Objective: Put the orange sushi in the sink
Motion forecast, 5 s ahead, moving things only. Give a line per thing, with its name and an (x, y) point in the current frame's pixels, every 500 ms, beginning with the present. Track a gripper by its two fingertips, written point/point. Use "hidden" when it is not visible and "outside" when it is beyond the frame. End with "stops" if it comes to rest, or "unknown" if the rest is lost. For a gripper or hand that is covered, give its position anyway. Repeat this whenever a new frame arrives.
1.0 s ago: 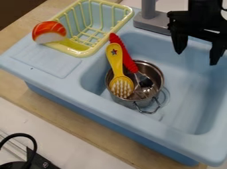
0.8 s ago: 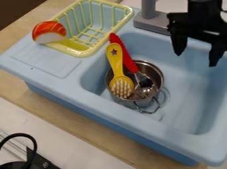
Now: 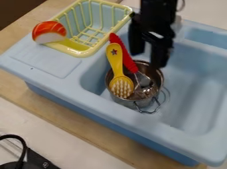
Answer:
orange and white toy sushi: (49, 32) (49, 32) (49, 32) (49, 33) (48, 34) (48, 34) (48, 35) (48, 34) (61, 37) (85, 40) (136, 41)
black robot gripper: (136, 54)/(157, 67) (116, 33)/(126, 50) (89, 22)/(90, 38) (76, 22)/(76, 38) (63, 22)/(62, 38) (50, 22)/(48, 38) (49, 26)/(47, 42) (50, 31)/(49, 43) (64, 35)/(63, 45) (87, 38)/(87, 48) (137, 42)/(136, 52)

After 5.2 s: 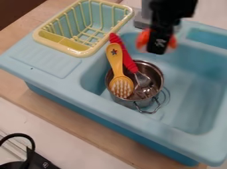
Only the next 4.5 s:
orange and white toy sushi: (157, 41) (185, 66) (187, 74) (190, 81) (193, 85) (196, 89) stops
black robot gripper: (157, 43)/(155, 54) (185, 68)/(181, 78) (188, 75)/(183, 85) (190, 82)/(184, 91) (195, 83)/(186, 96) (199, 81)/(187, 101) (197, 74)/(186, 94) (189, 62)/(182, 82) (179, 55)/(174, 74) (170, 59)/(164, 79)

